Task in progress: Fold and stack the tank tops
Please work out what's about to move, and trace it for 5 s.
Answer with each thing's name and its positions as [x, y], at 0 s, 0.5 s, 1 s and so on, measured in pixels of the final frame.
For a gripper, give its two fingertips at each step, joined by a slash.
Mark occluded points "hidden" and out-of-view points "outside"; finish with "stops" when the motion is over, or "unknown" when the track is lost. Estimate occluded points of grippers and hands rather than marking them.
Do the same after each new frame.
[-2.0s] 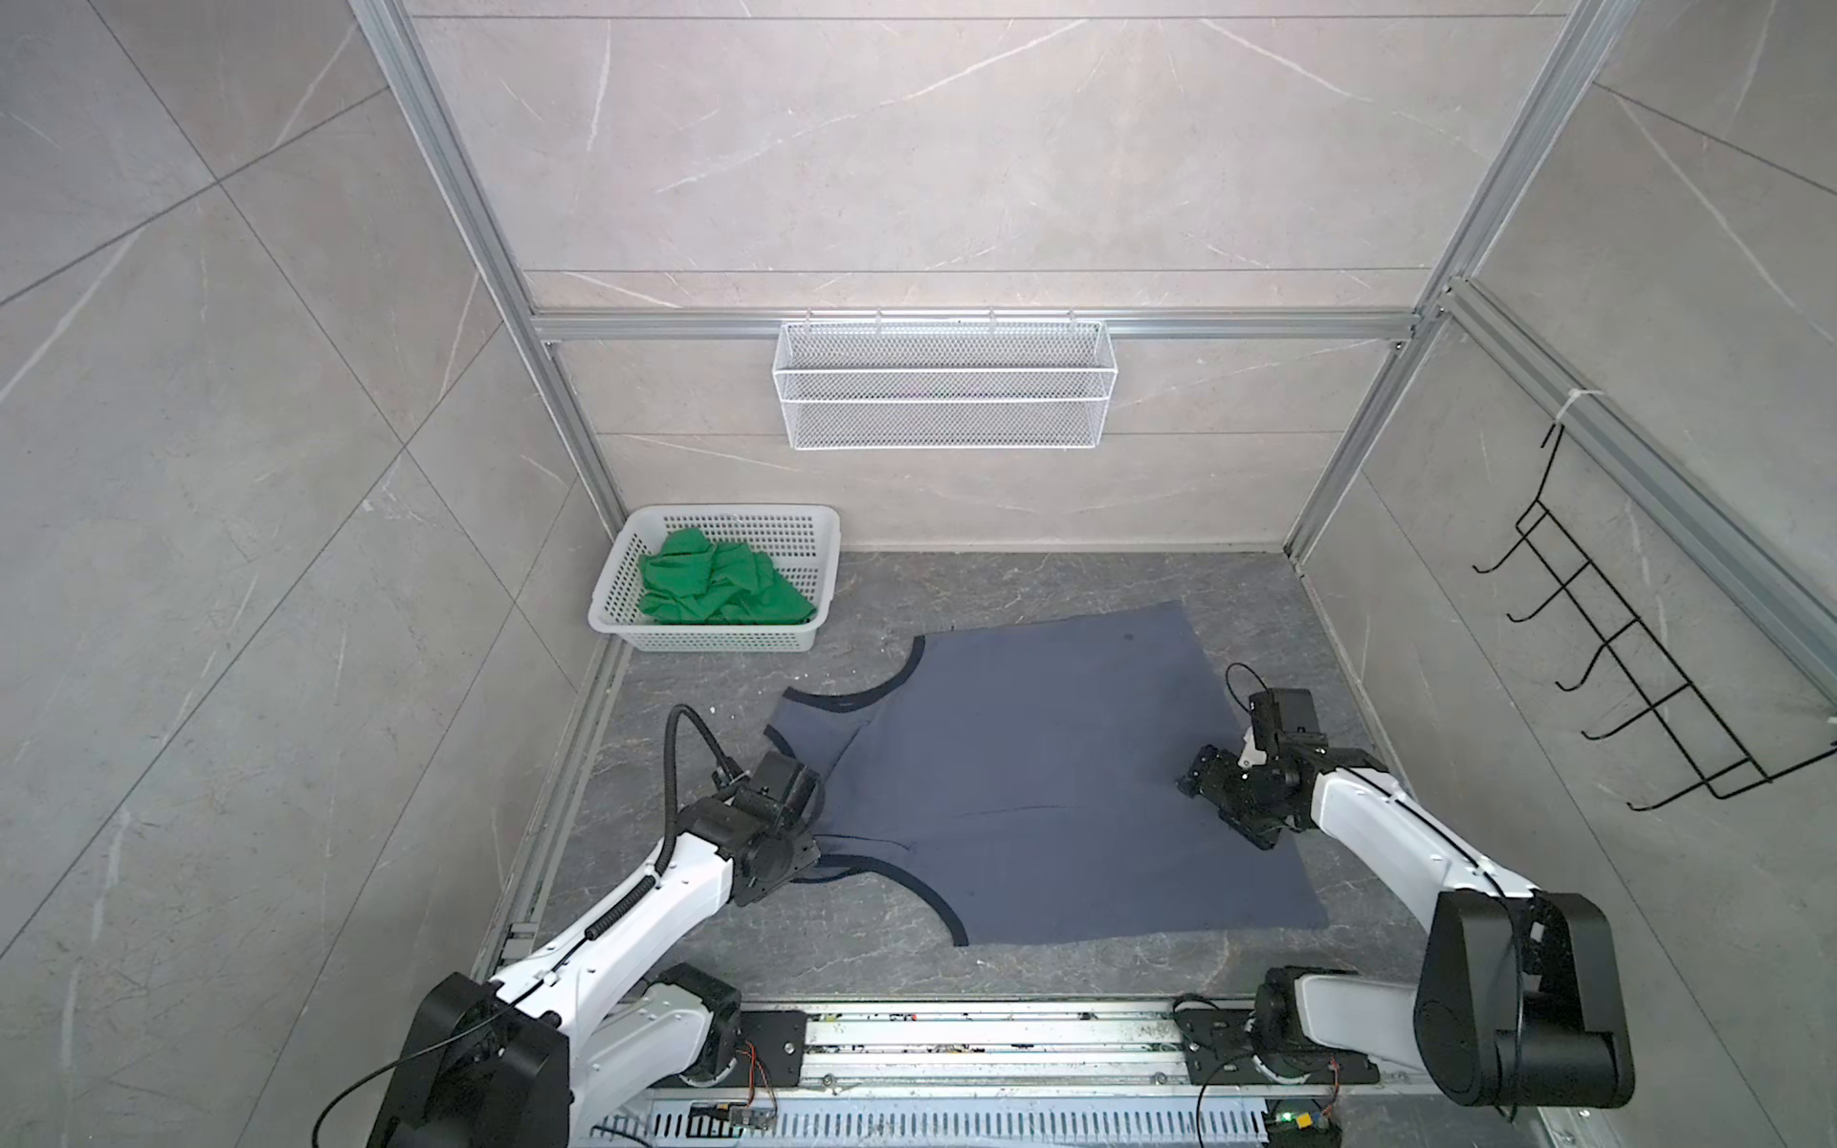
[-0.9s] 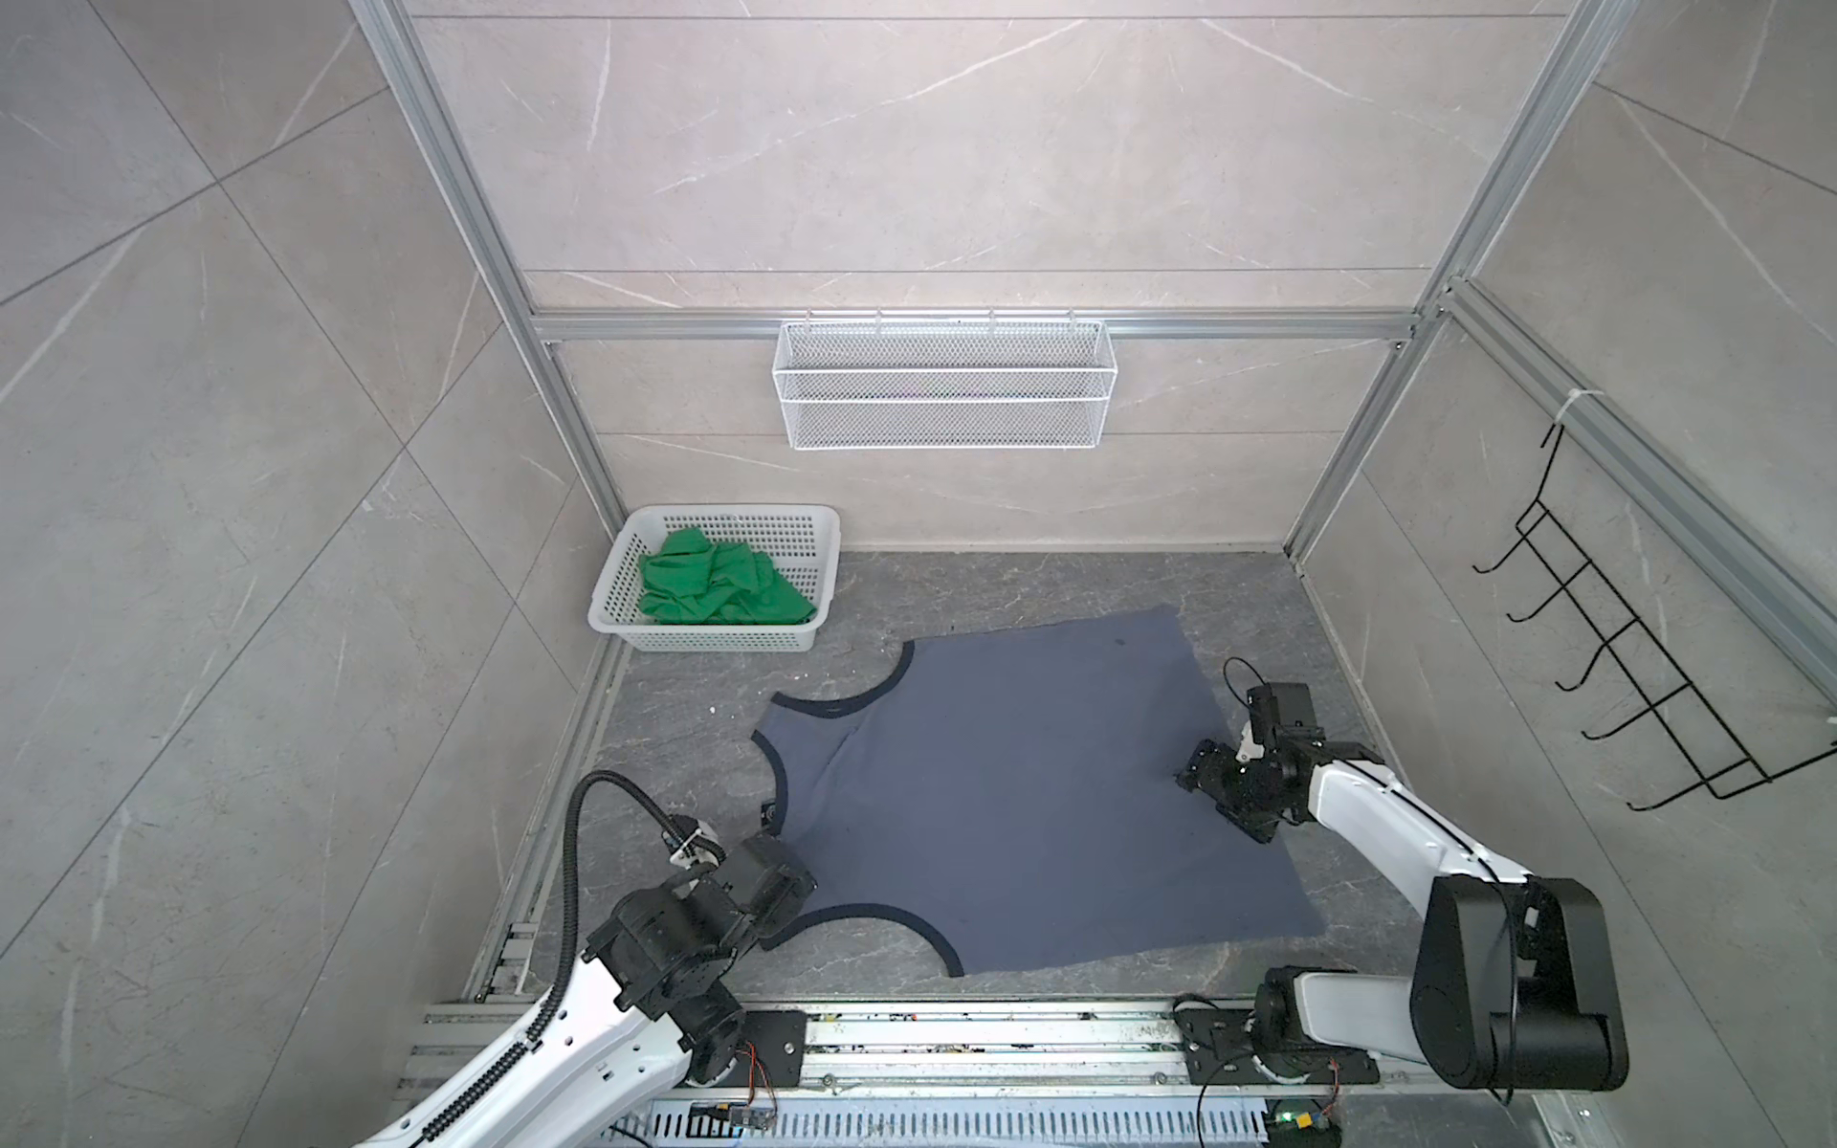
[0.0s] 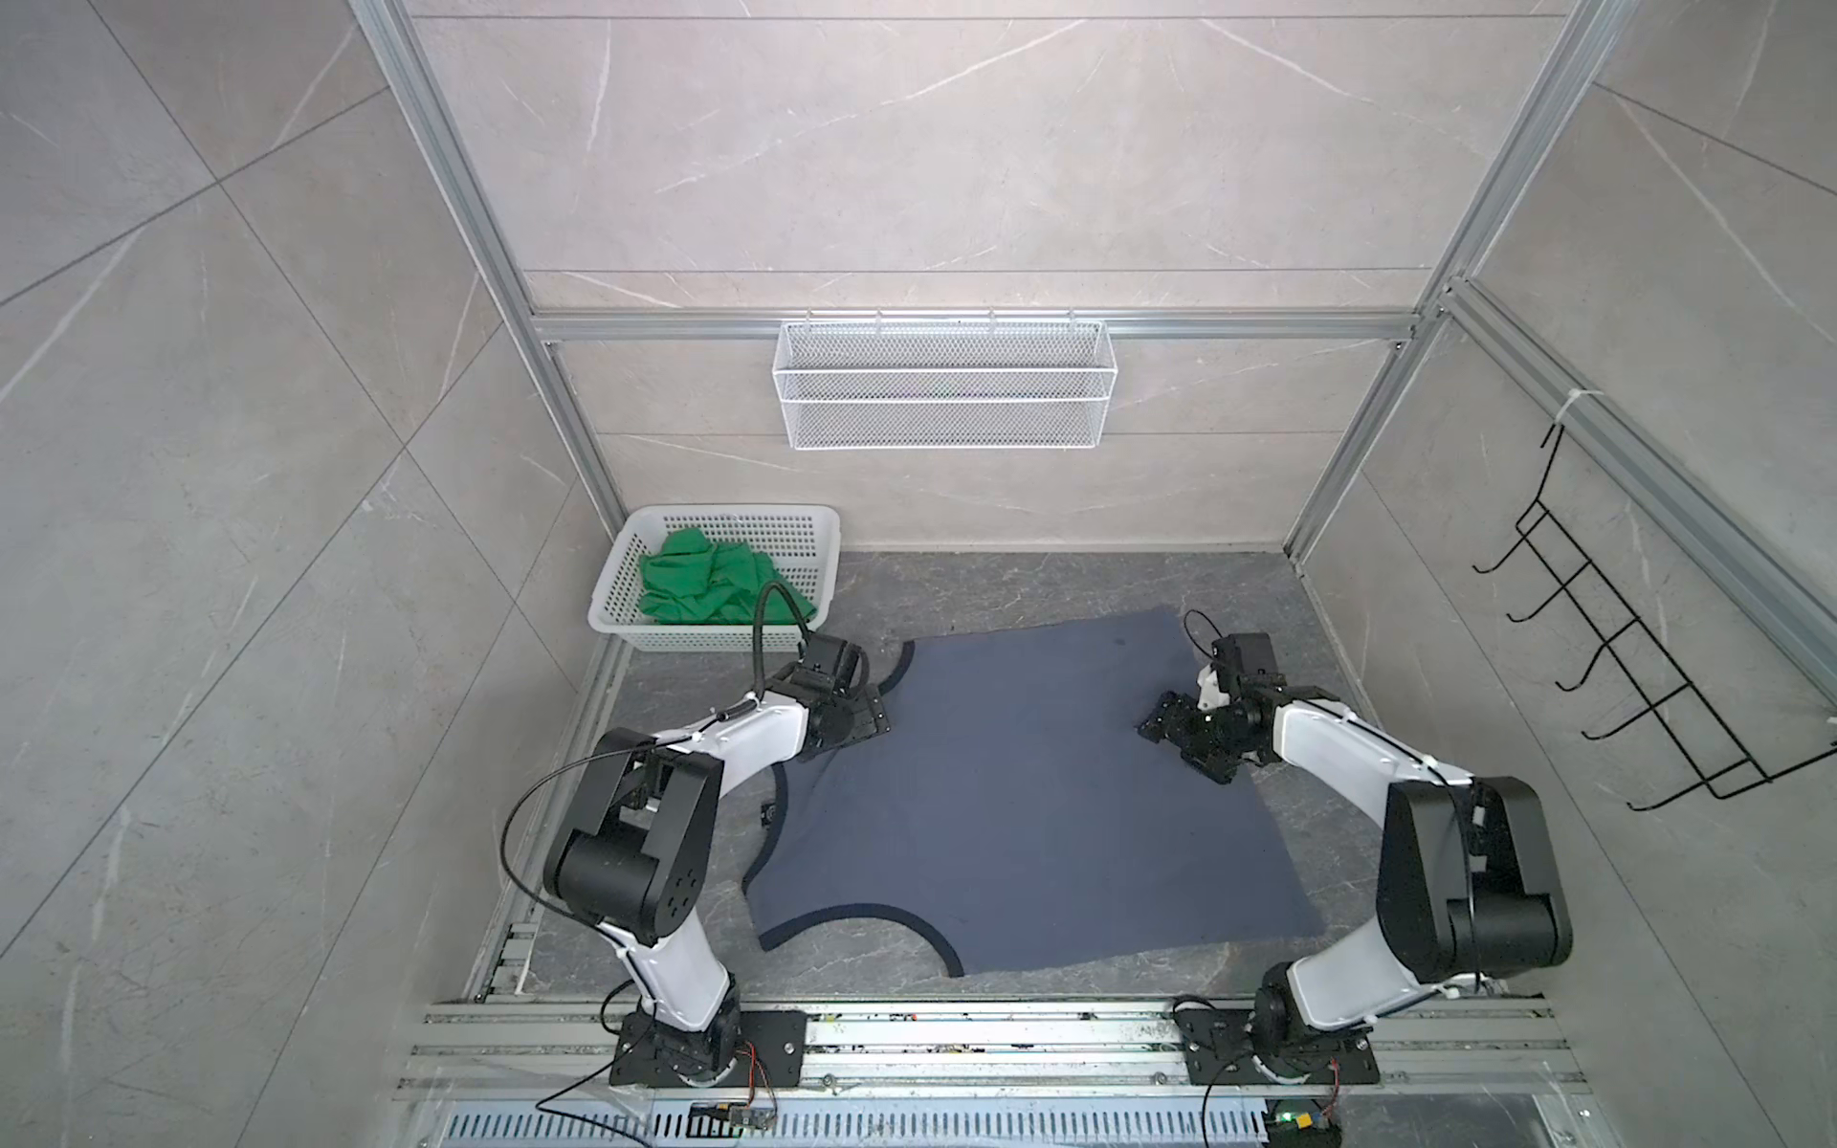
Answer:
robot's left gripper: [824, 733]/[876, 714] [783, 716]/[823, 693] [786, 708]/[833, 685] [903, 655]/[946, 646] [932, 639]/[973, 632] [977, 638]/[1022, 635] [956, 610]/[999, 608] [958, 615]/[987, 616] [962, 619]/[982, 619] stops
robot's right gripper: [1140, 731]/[1184, 759] [1153, 725]/[1194, 755] [1165, 720]/[1206, 751] [1130, 644]/[1166, 669] [1141, 648]/[1174, 673] [1197, 662]/[1228, 692] [1192, 617]/[1228, 640] [1195, 615]/[1232, 635] [1205, 615]/[1244, 634] [1204, 625]/[1241, 643] [1214, 630]/[1227, 636]

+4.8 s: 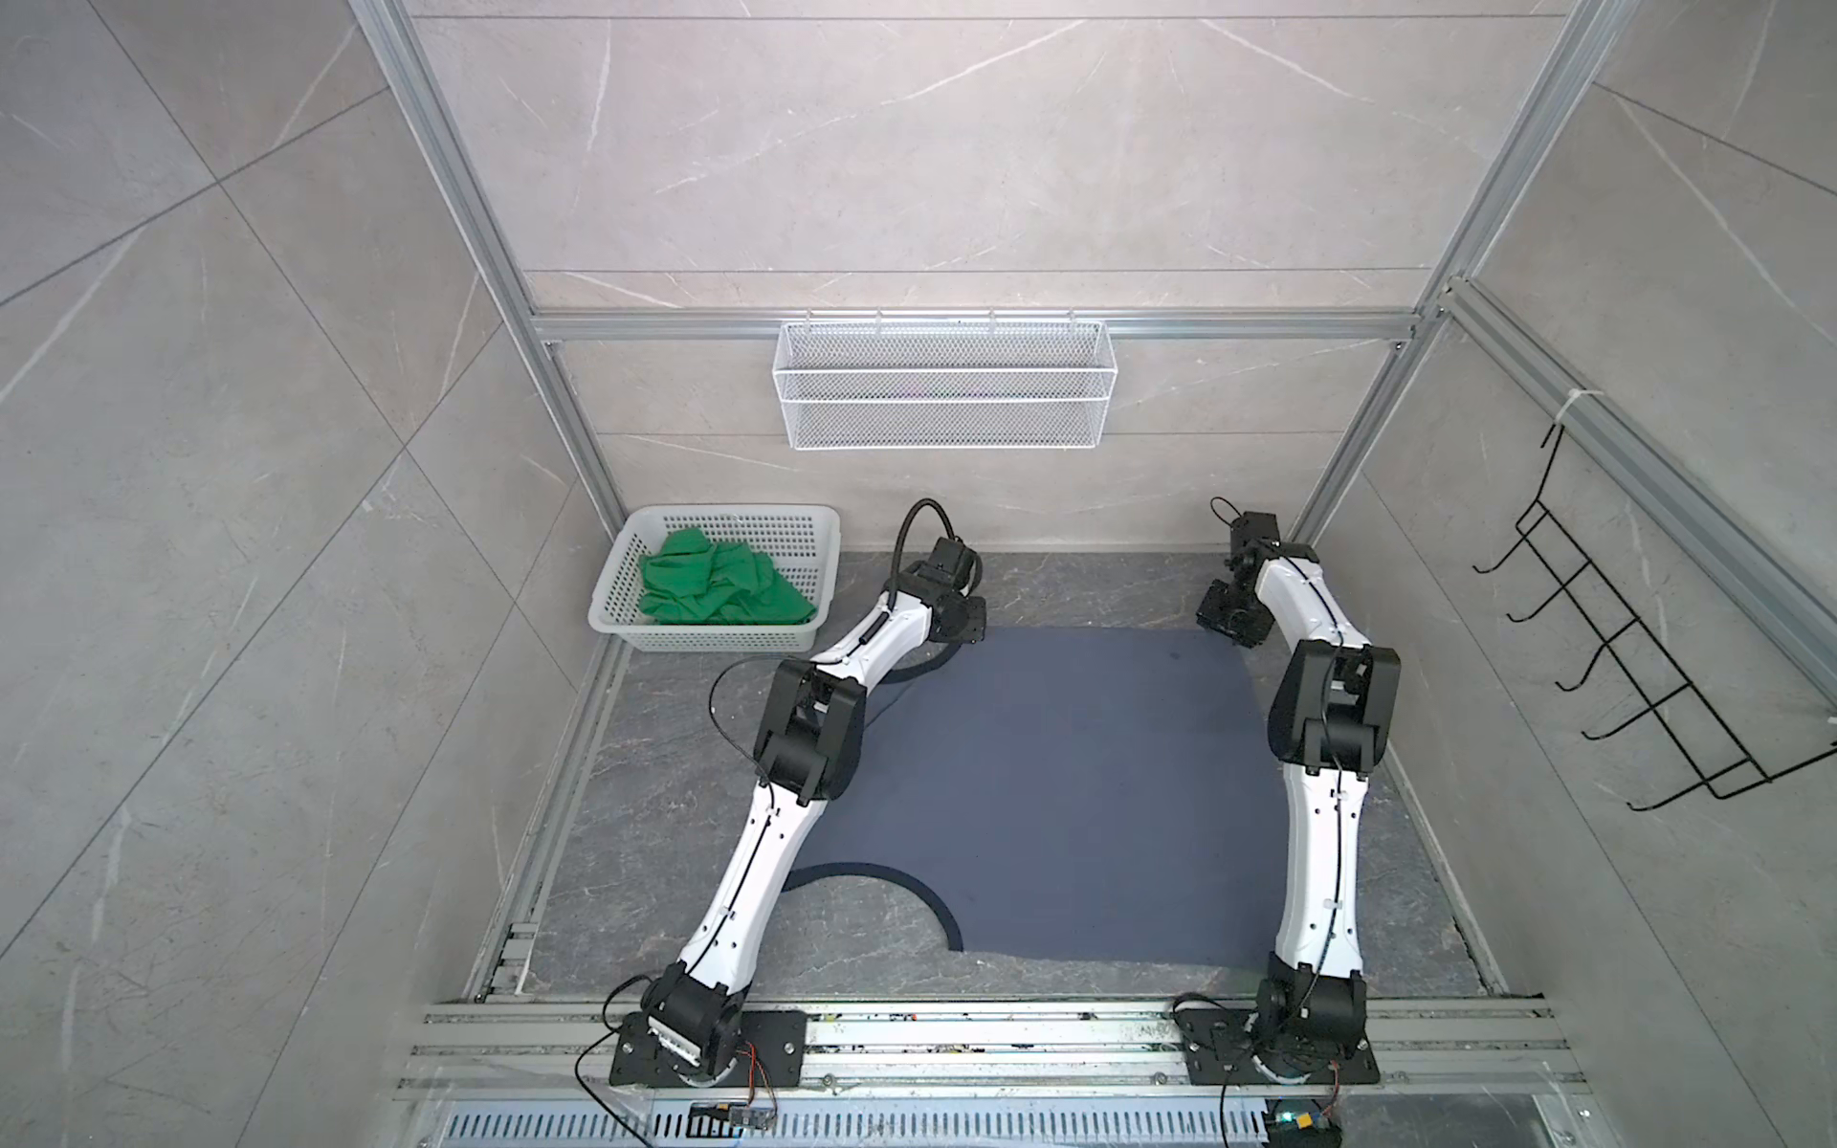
robot's left gripper: [966, 622]/[980, 623] [970, 624]/[975, 624] [968, 601]/[972, 601] [973, 631]/[978, 631] [961, 686]/[965, 686] [961, 733]/[965, 734] [942, 761]/[959, 763] [931, 729]/[973, 731] [926, 761]/[968, 761] stops
robot's right gripper: [1209, 627]/[1235, 639] [1215, 634]/[1221, 636] [1232, 619]/[1235, 620] [1247, 644]/[1249, 645] [1260, 702]/[1262, 703] [1274, 734]/[1279, 739] [1269, 751]/[1294, 779] [1270, 739]/[1296, 770] [1243, 773]/[1268, 804] [1235, 783]/[1256, 809] [1241, 801]/[1262, 826]

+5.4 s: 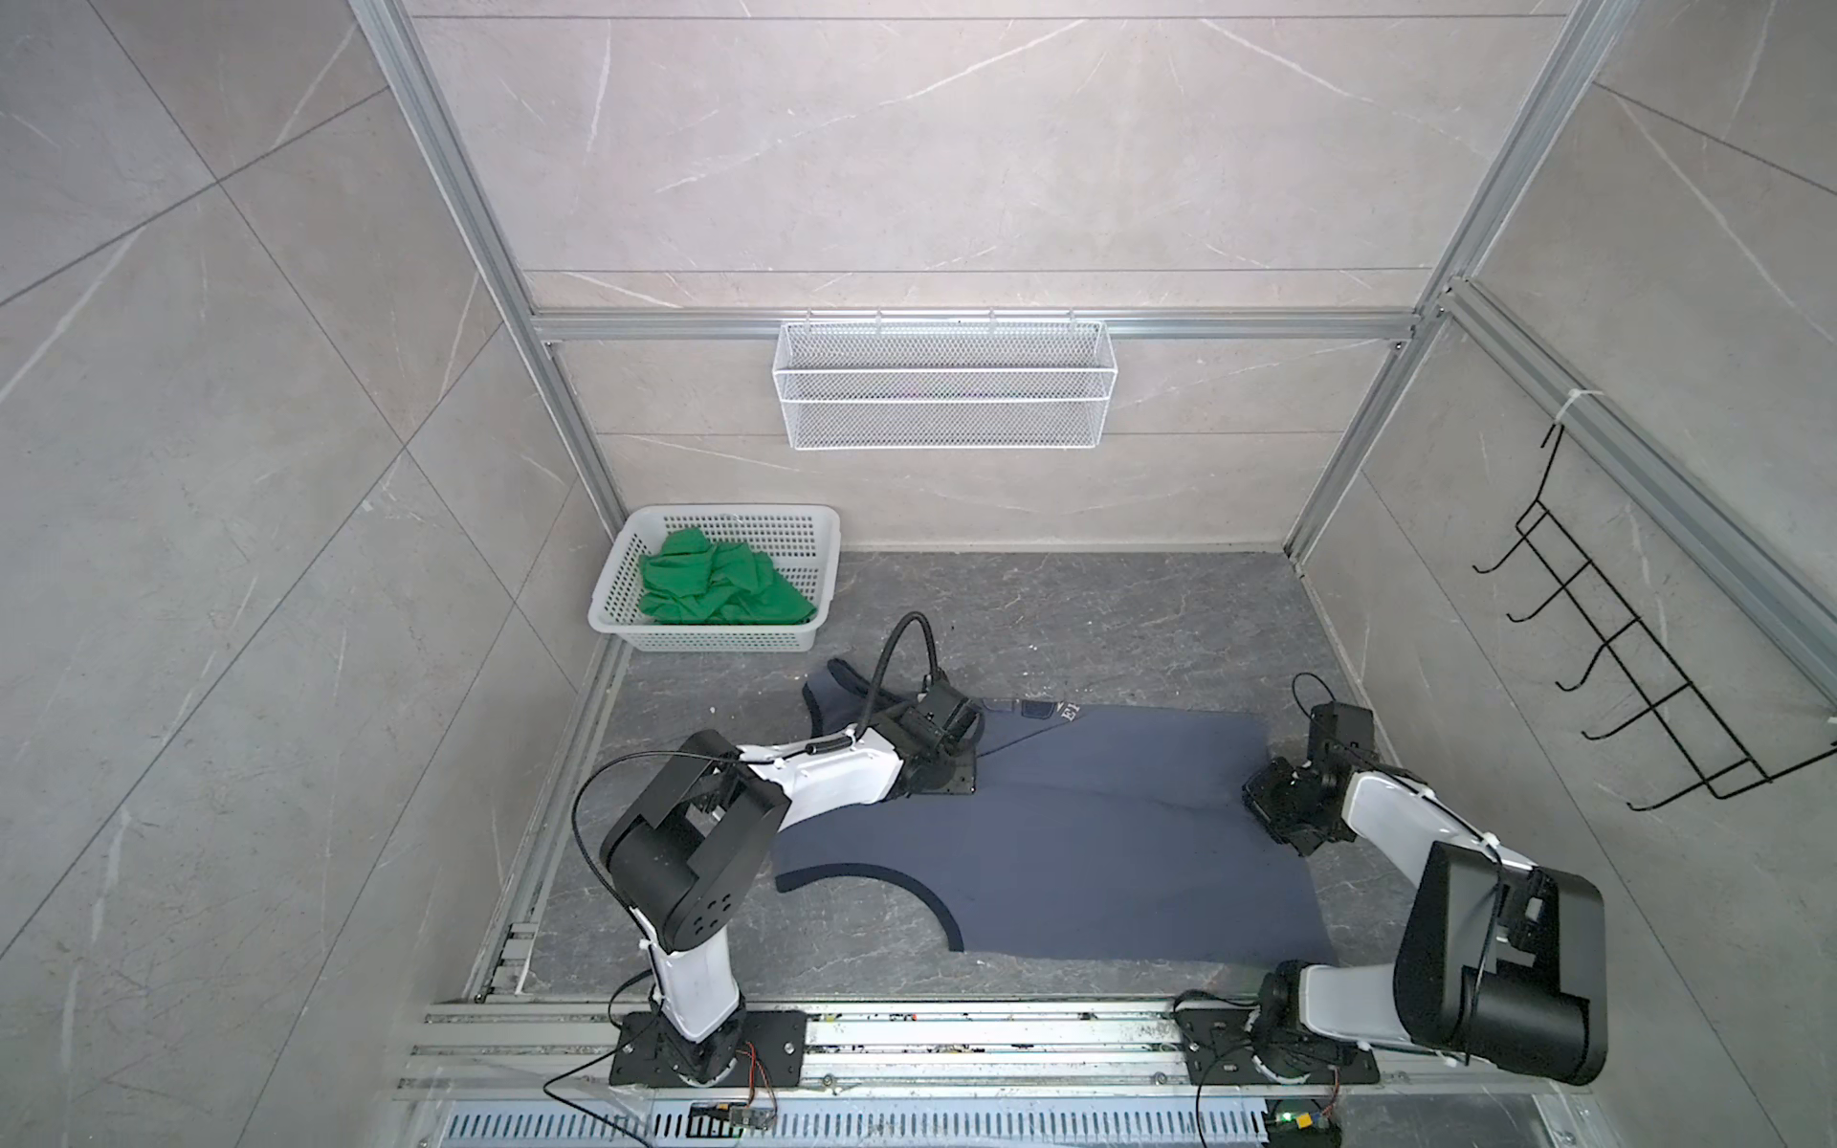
robot's left gripper: [936, 768]/[968, 767] [945, 768]/[964, 767] [963, 769]/[967, 769] [958, 802]/[985, 804] [880, 712]/[926, 704] [827, 709]/[864, 695] [836, 699]/[860, 691] [826, 701]/[828, 700] [816, 714]/[825, 711] [801, 713]/[832, 699] [913, 691]/[951, 685]
robot's right gripper: [1248, 806]/[1257, 817] [1264, 802]/[1265, 803] [1277, 785]/[1279, 787] [1278, 793]/[1299, 814] [1286, 759]/[1328, 801] [1229, 741]/[1269, 777] [1220, 742]/[1258, 777] [1208, 725]/[1245, 759] [1208, 699]/[1242, 732] [1233, 710]/[1267, 745] [1196, 699]/[1233, 730]

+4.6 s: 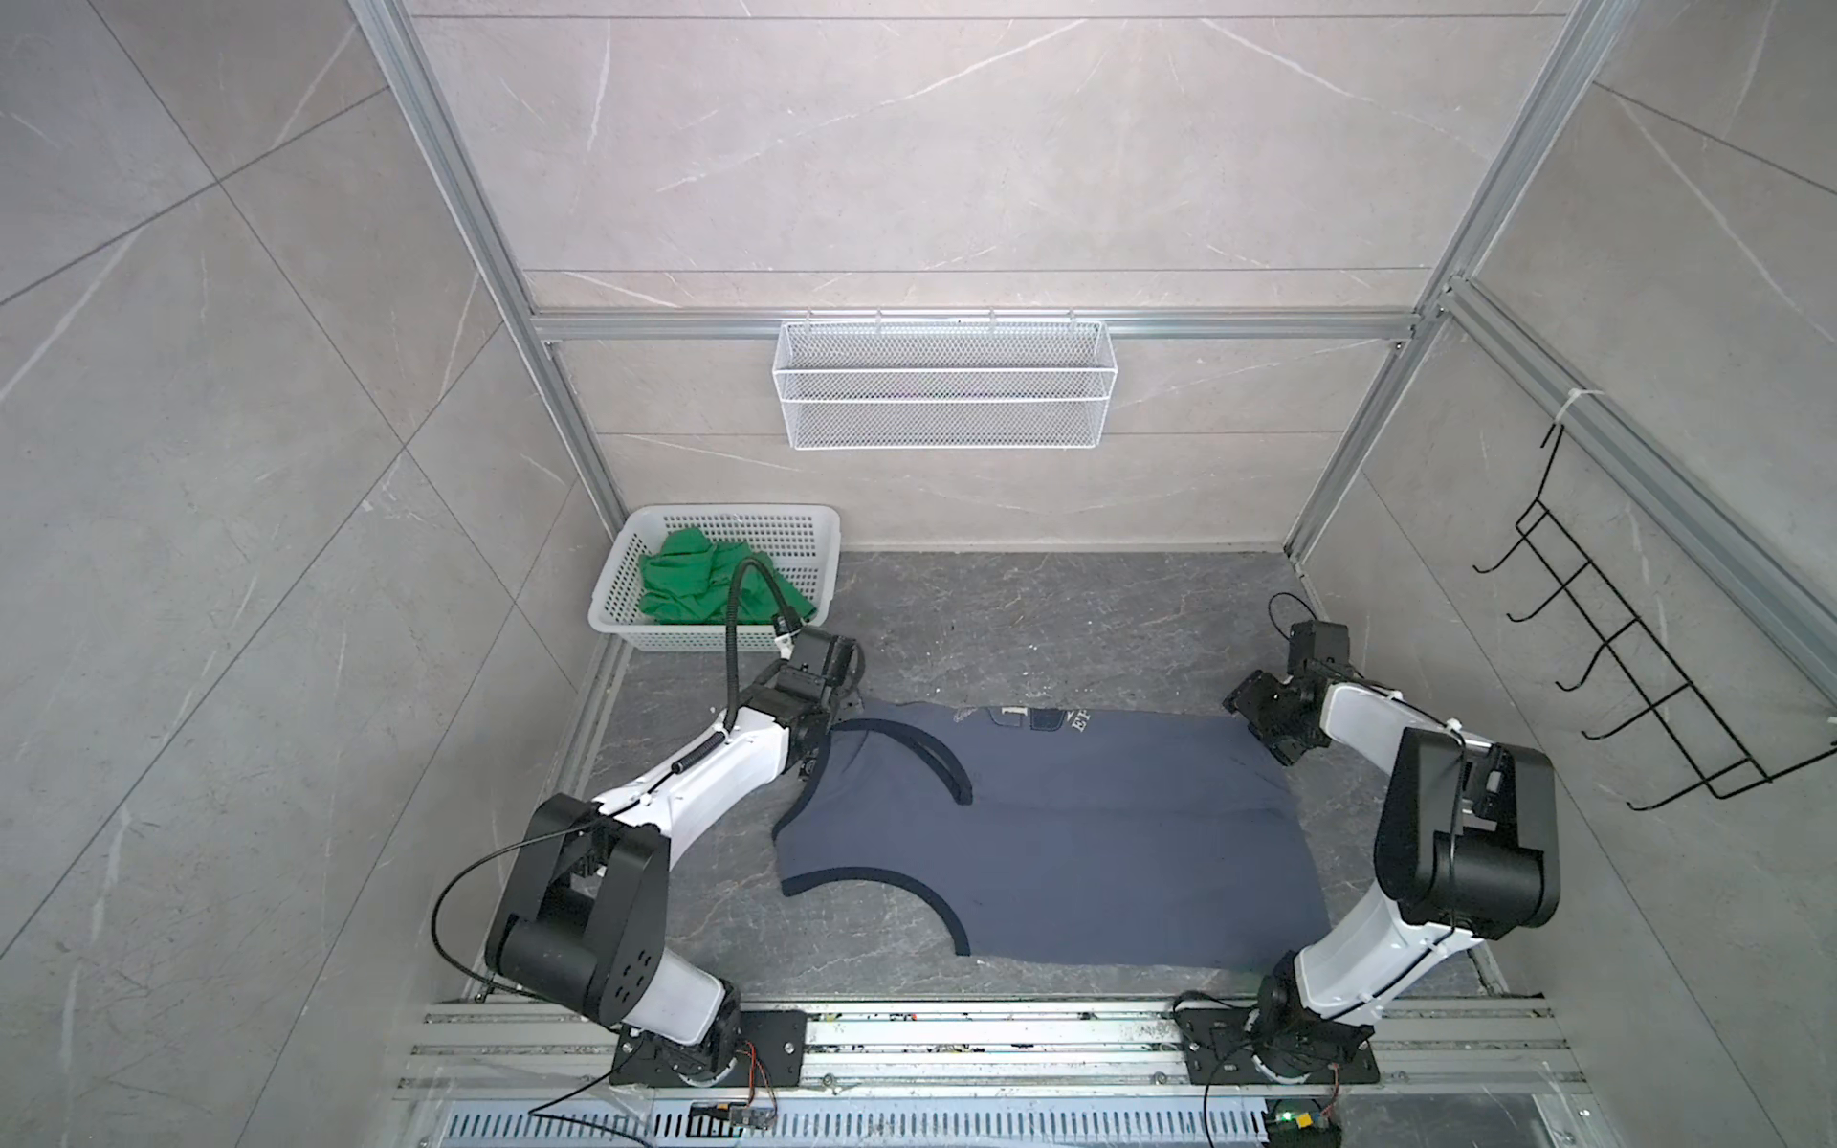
blue-grey tank top: [1056, 832] [1056, 832] [1059, 816] [1059, 780] [1059, 772] [1059, 772] [1059, 772] [1059, 772] [1059, 772] [1058, 764] [1054, 744]
robot's left gripper: [807, 698]/[844, 684] [920, 713]/[956, 708] [915, 704]/[951, 698] [918, 671]/[955, 662] [936, 681]/[985, 679] [951, 838]/[998, 857] [964, 873]/[1001, 888] [981, 869]/[1009, 880] [986, 870]/[1003, 876] [997, 862]/[1004, 864] [1003, 790]/[1013, 792]
robot's right gripper: [1231, 704]/[1265, 739] [1195, 705]/[1233, 737] [1209, 690]/[1243, 722] [1205, 645]/[1236, 676] [1230, 645]/[1267, 678] [1239, 777]/[1283, 816] [1292, 834]/[1330, 883] [1299, 869]/[1323, 916] [1313, 879]/[1314, 881] [1311, 864]/[1312, 866] [1323, 782]/[1324, 784]

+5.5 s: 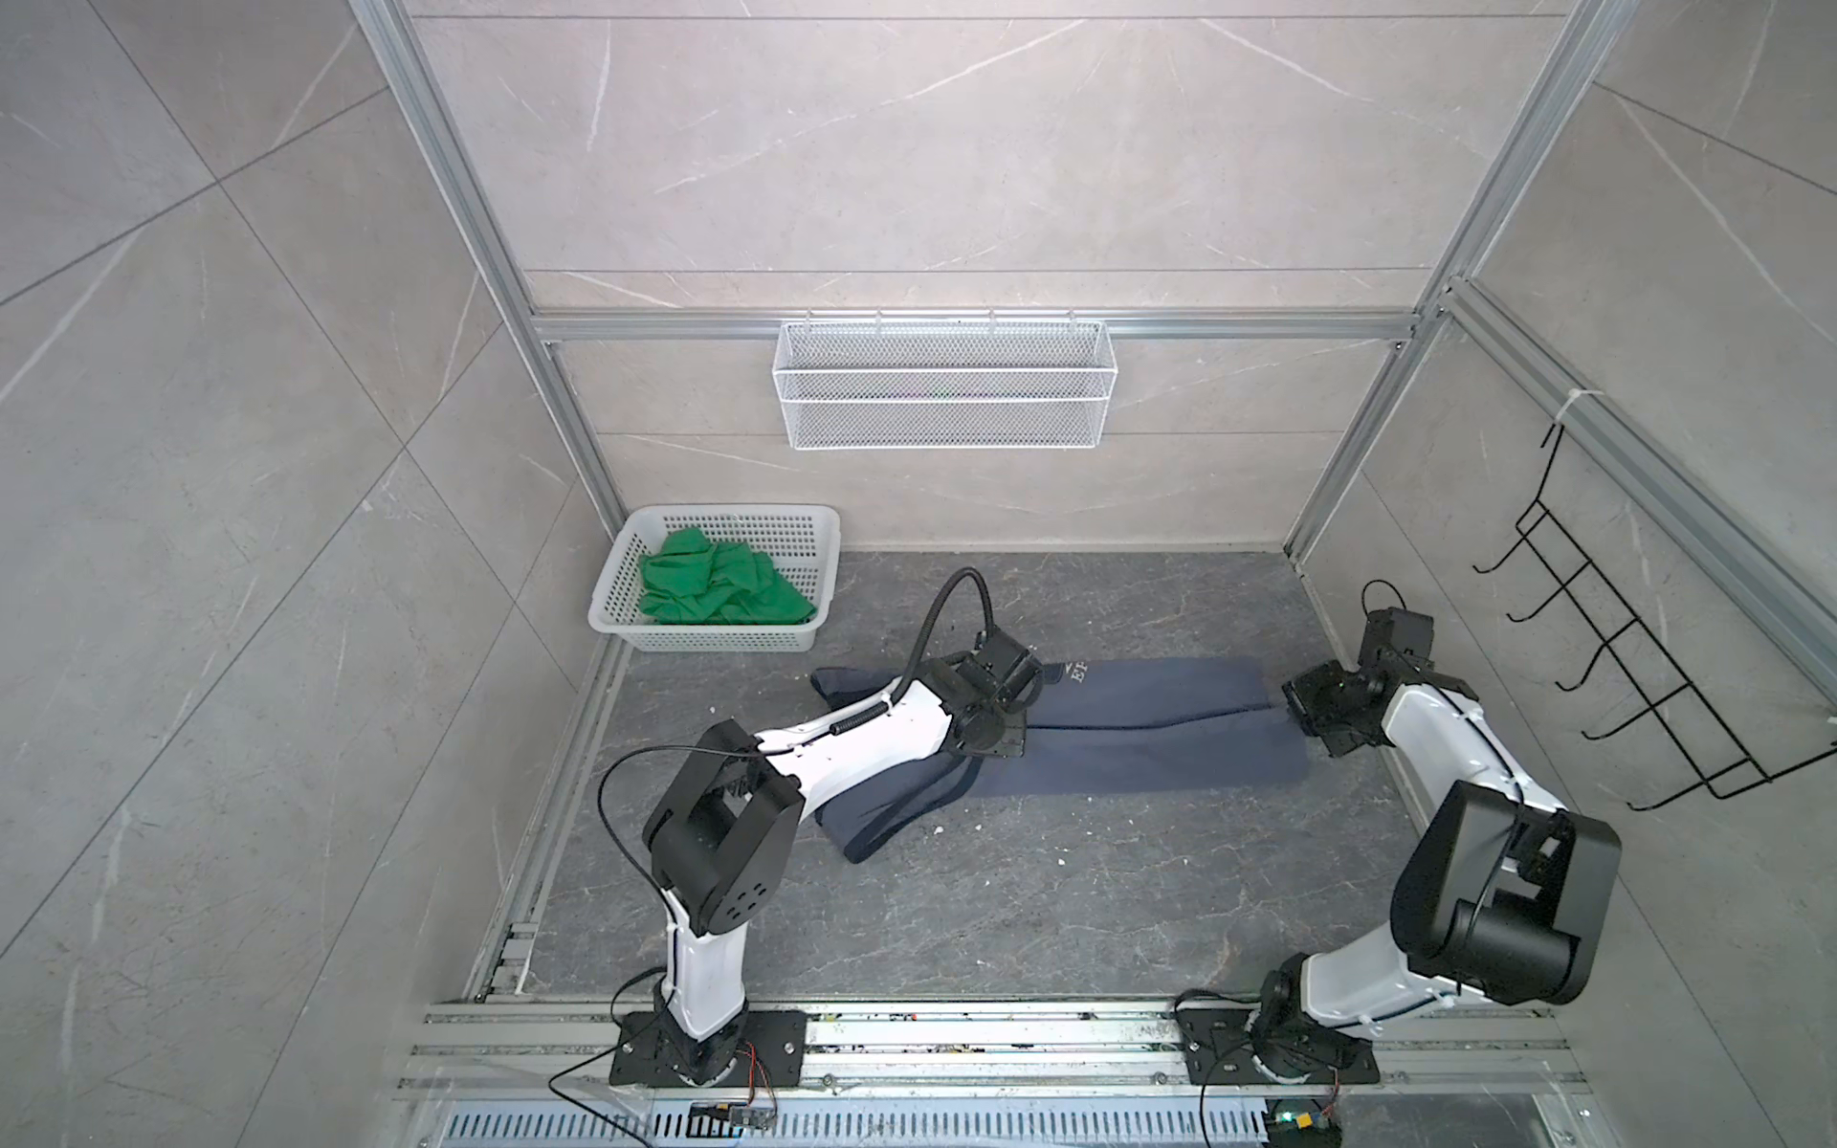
robot's left gripper: [991, 731]/[1001, 732] [981, 714]/[994, 714] [963, 706]/[999, 706] [911, 736]/[956, 738] [840, 850]/[885, 859] [840, 843]/[853, 845] [835, 792]/[839, 792] [808, 740]/[827, 736] [795, 747]/[838, 734] [820, 752]/[839, 747] [799, 736]/[806, 733]
robot's right gripper: [1293, 710]/[1294, 712] [1272, 685]/[1273, 686] [1265, 667]/[1284, 696] [1232, 689]/[1262, 721] [1210, 728]/[1241, 759] [1206, 730]/[1237, 761] [1203, 736]/[1234, 766] [1212, 737]/[1243, 766] stops

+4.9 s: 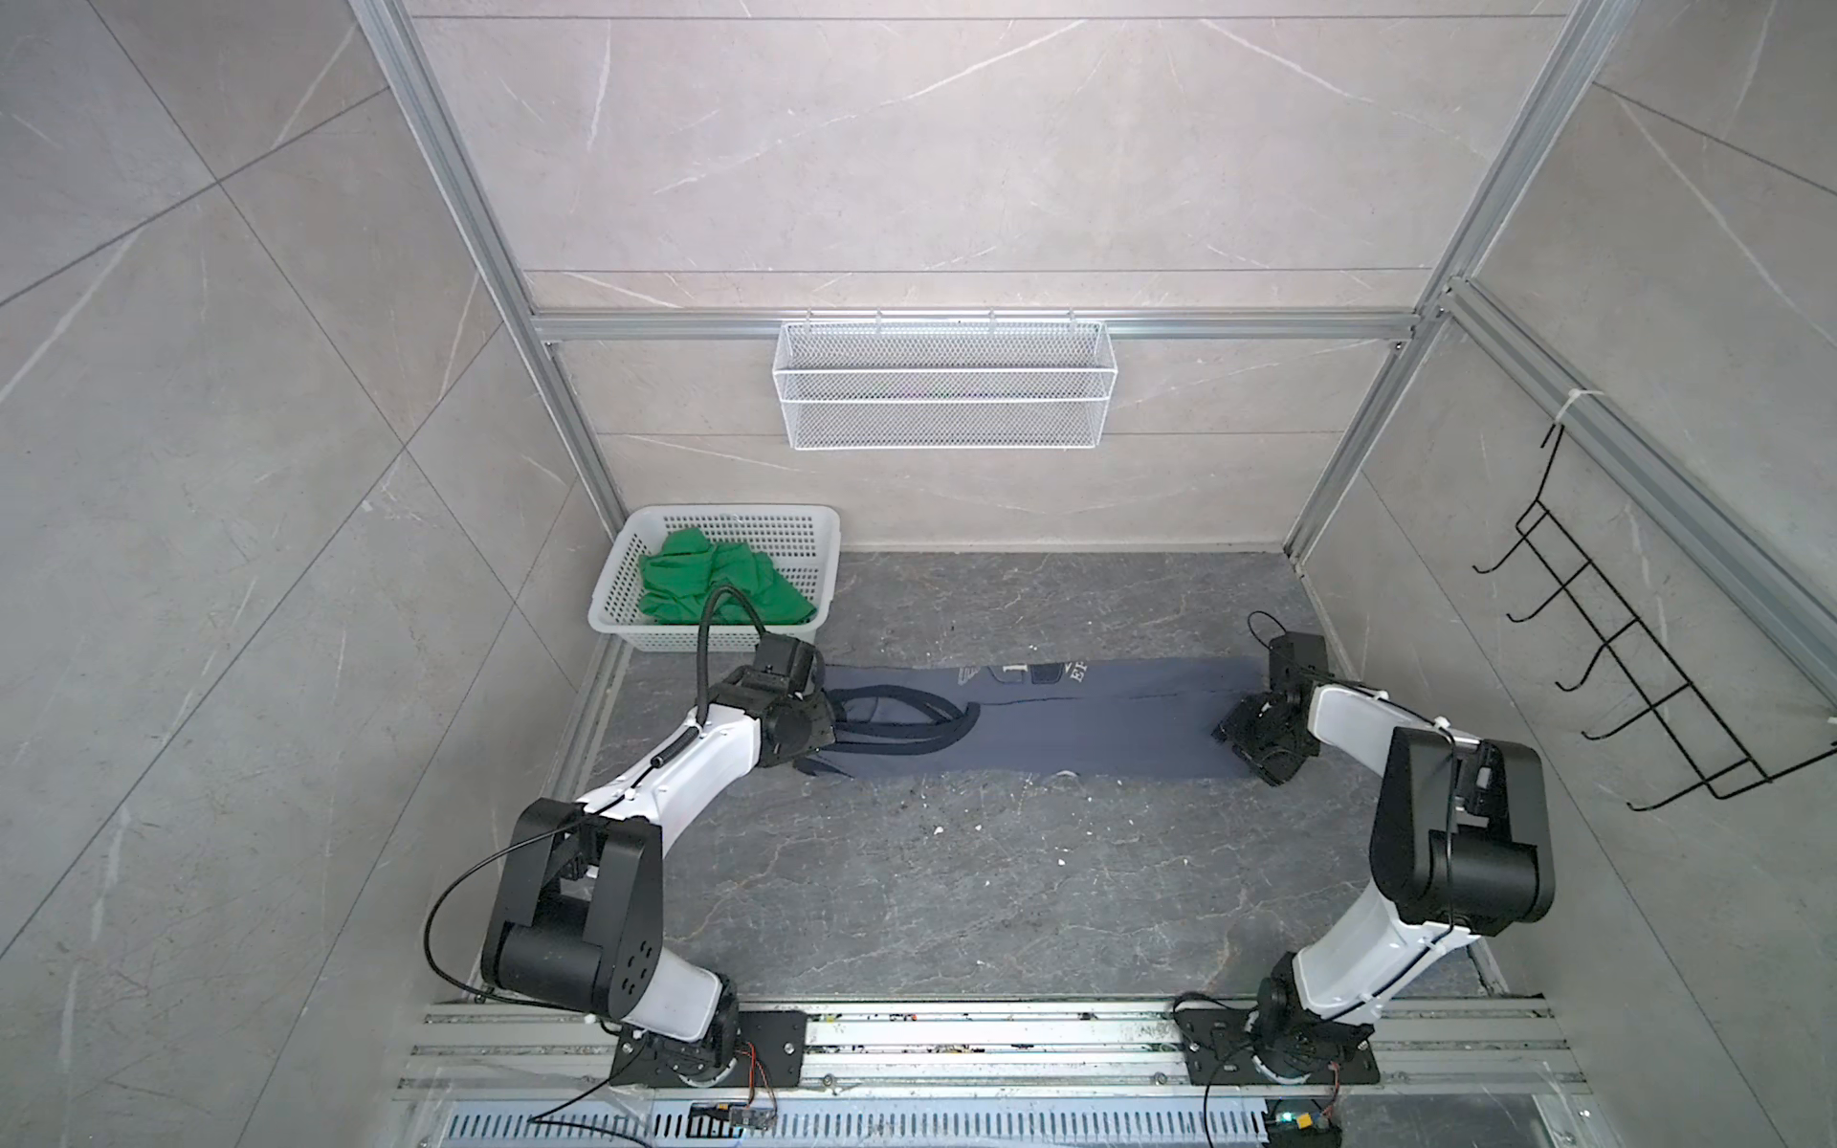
blue-grey tank top: [1048, 717] [1048, 723] [1048, 723] [1049, 723] [1050, 723] [1064, 721] [1088, 717] [1094, 717] [1091, 718] [1081, 720] [1075, 743]
robot's left gripper: [803, 734]/[807, 732] [783, 777]/[818, 762] [775, 762]/[825, 743] [761, 801]/[809, 780] [842, 784]/[886, 770] [837, 758]/[878, 742] [859, 704]/[904, 691] [912, 663]/[976, 654] [968, 699]/[1021, 696] [959, 670]/[1010, 673] [983, 646]/[1032, 656]
robot's right gripper: [1220, 740]/[1252, 768] [1220, 737]/[1252, 765] [1219, 717]/[1251, 745] [1220, 710]/[1253, 738] [1180, 705]/[1214, 730] [1216, 732]/[1245, 765] [1254, 765]/[1282, 803] [1210, 719]/[1245, 749] [1201, 743]/[1234, 769] [1174, 772]/[1210, 800] [1092, 828]/[1132, 853]

